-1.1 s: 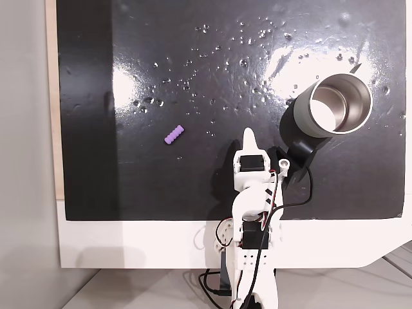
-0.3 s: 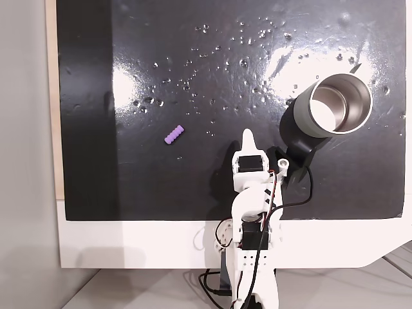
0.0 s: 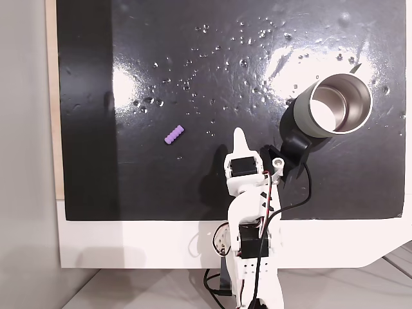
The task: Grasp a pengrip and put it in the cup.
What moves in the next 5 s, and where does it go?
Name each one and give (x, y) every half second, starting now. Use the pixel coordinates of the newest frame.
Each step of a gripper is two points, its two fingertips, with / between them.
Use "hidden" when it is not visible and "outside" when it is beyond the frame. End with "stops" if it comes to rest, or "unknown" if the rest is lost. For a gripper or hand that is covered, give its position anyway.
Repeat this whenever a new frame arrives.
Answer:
gripper: (242, 129)/(242, 129) (221, 125)/(221, 125) (197, 116)/(197, 116) (187, 116)/(187, 115) (179, 129)/(167, 112) (179, 134)/(167, 120) (179, 138)/(168, 128) (177, 139)/(175, 137) (179, 138)/(179, 137) (209, 124)/(208, 124) (255, 110)/(254, 110)

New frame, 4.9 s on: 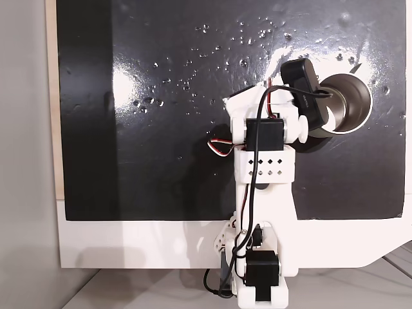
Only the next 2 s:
gripper: (249, 111)/(249, 110) (287, 119)/(287, 119) (338, 118)/(338, 117) (353, 101)/(353, 100) (348, 101)/(347, 68)

